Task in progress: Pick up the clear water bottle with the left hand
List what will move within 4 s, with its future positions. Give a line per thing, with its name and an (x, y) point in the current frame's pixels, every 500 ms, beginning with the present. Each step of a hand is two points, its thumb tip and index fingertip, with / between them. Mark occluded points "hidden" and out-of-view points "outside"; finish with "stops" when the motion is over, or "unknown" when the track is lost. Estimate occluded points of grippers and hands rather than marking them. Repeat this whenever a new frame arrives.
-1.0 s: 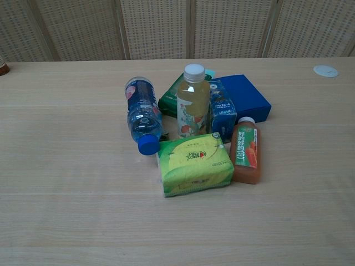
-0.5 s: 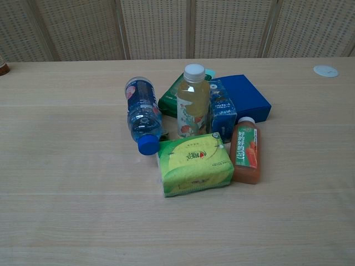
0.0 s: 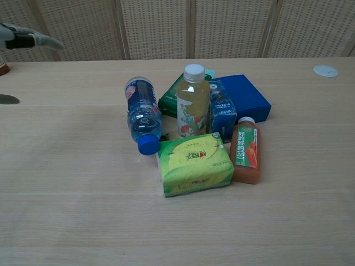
clear water bottle with blue cap: (143, 113) (143, 113) (143, 113) (143, 110) (124, 80) (90, 29) hidden (17, 1) (30, 3)
left five-fingered robot hand: (19, 101)/(63, 47) (92, 114)/(135, 73) (126, 119)/(166, 87) (128, 123)/(161, 99) (113, 98)/(139, 70) (83, 56)/(108, 20) outside outside outside

